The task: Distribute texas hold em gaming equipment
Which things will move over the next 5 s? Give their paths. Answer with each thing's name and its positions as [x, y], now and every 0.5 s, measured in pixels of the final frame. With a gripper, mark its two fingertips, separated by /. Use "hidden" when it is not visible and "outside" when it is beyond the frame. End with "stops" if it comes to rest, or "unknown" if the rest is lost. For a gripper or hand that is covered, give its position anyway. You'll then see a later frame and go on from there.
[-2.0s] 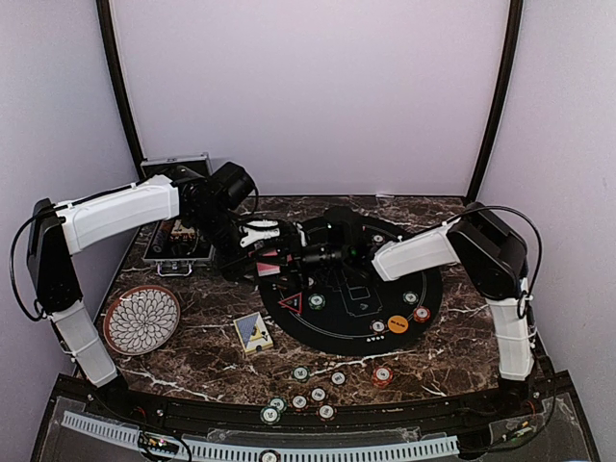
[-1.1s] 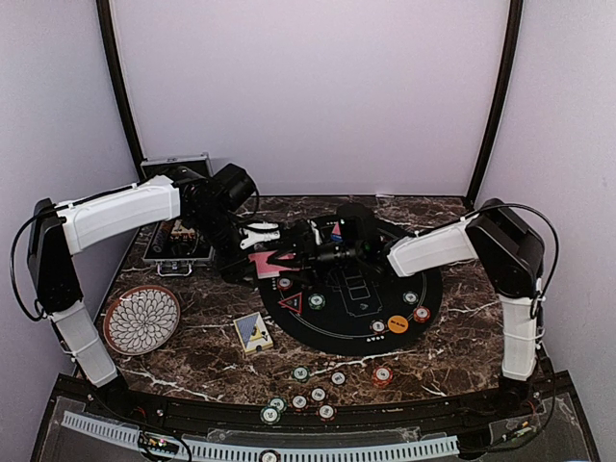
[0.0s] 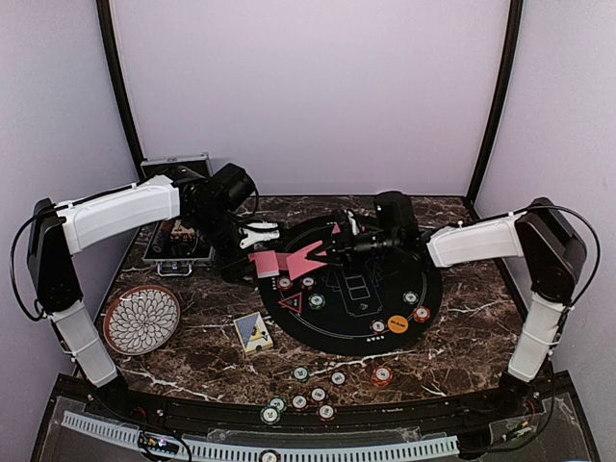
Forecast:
red-backed playing card: [305, 260] [360, 284] [384, 300] [388, 303] stops
right gripper: [305, 255]/[306, 258] [360, 280]/[360, 283] [382, 295]/[383, 298] [387, 290]/[393, 295] [390, 264]/[400, 277] [337, 254]/[351, 274] [288, 251]/[306, 274] [263, 256]/[278, 279] [254, 254]/[262, 279] [253, 259]/[261, 278] [264, 259]/[274, 275]

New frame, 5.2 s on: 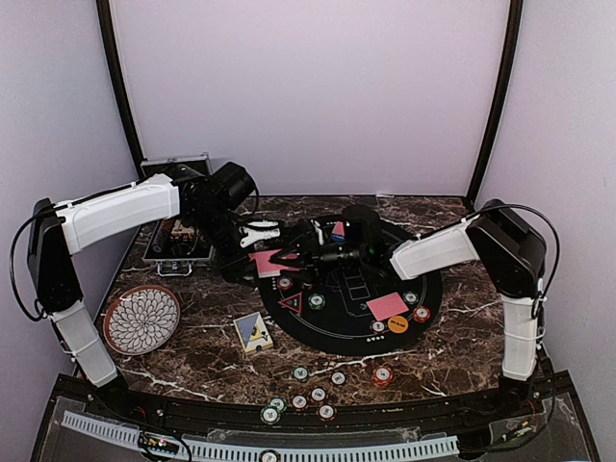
red-backed playing card: [269, 261] [271, 260] [271, 259] [270, 259] [270, 259] [279, 255] [293, 247] [299, 241] [291, 250] [284, 258] [285, 262]
right gripper: [269, 259]/[279, 273] [278, 259]/[283, 263] [287, 258]/[291, 264] [288, 251]/[296, 264] [282, 251]/[292, 264] [288, 251]/[295, 258] [306, 245]/[308, 248] [310, 236]/[312, 239] [297, 245]/[300, 249] [287, 252]/[291, 258] [289, 240]/[297, 251]

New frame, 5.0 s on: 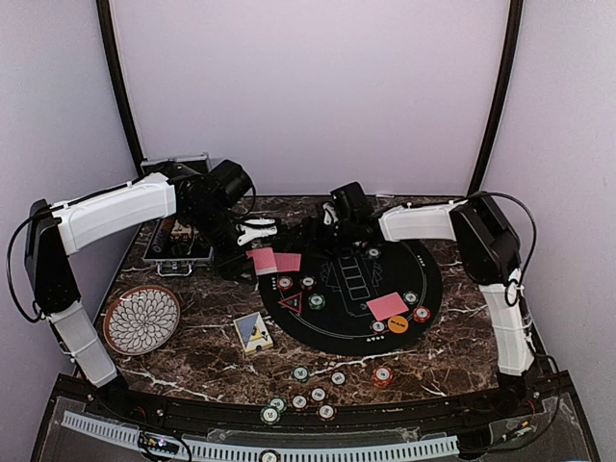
red-backed playing card: [263, 258] [263, 259] [263, 259] [263, 259] [263, 258] [263, 260] [266, 262] [275, 260] [305, 243] [337, 225] [357, 215]
right gripper: [289, 240]/[296, 250] [291, 241]/[307, 260] [280, 248]/[295, 271] [264, 250]/[279, 276] [250, 253]/[265, 278] [248, 257]/[264, 277] [268, 256]/[277, 266] [278, 252]/[281, 257] [308, 236]/[311, 239] [340, 219]/[343, 222] [361, 209]/[364, 212]

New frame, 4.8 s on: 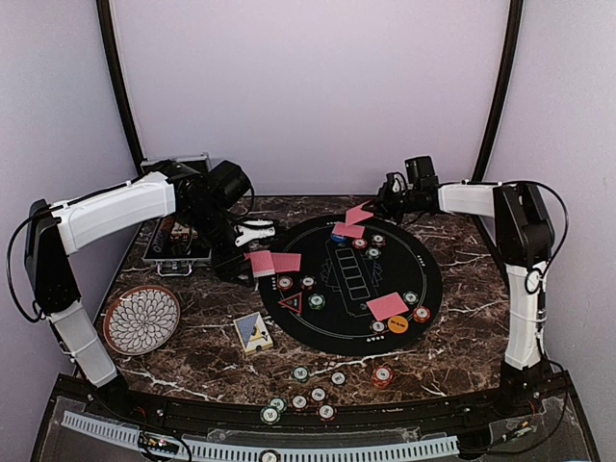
red-backed playing card: [359, 213] [354, 220] [353, 225] [353, 227] [353, 228] hidden [353, 228] stops
right gripper: [362, 207]/[365, 210] [358, 212]/[361, 215] [356, 212]/[365, 220] [357, 195]/[375, 213] [358, 195]/[376, 218] [316, 231]/[332, 256] [286, 251]/[302, 275] [269, 255]/[286, 277] [260, 255]/[275, 277] [252, 256]/[266, 277] [261, 257]/[275, 270]

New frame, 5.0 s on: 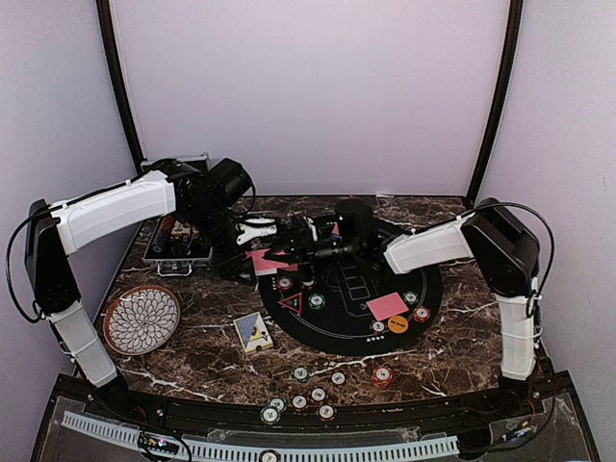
red-backed playing card: [266, 260] [276, 258] [299, 260] [355, 287] [385, 302] stops
right gripper: [263, 257]/[276, 269] [277, 255]/[279, 259] [301, 256]/[302, 259] [357, 279]/[358, 283] [385, 293]/[388, 297] [385, 281]/[392, 287] [385, 268]/[396, 277] [332, 247]/[350, 264] [278, 247]/[298, 269] [263, 250]/[283, 273] [255, 253]/[272, 277]

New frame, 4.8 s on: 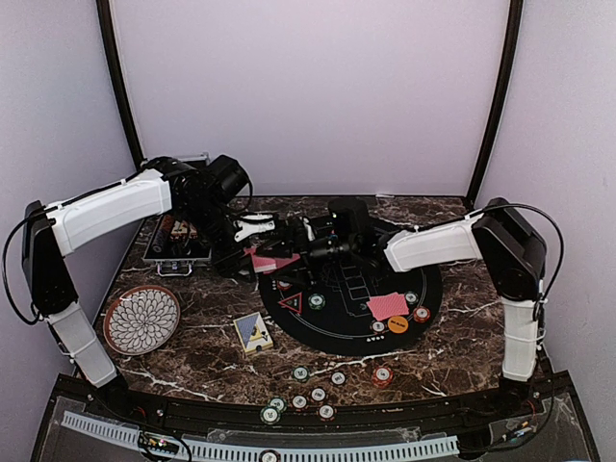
red-backed playing card: [261, 256] [262, 257] [264, 257] [272, 258] [290, 254] [318, 238] hidden hidden hidden hidden [331, 270]
right gripper: [256, 252]/[273, 276] [253, 255]/[268, 278] [256, 257]/[270, 275] [270, 256]/[277, 263] [290, 251]/[292, 255] [317, 235]/[319, 238] [326, 237]/[331, 242] [318, 255]/[326, 265] [324, 257]/[335, 269] [336, 253]/[347, 266] [347, 249]/[360, 262]

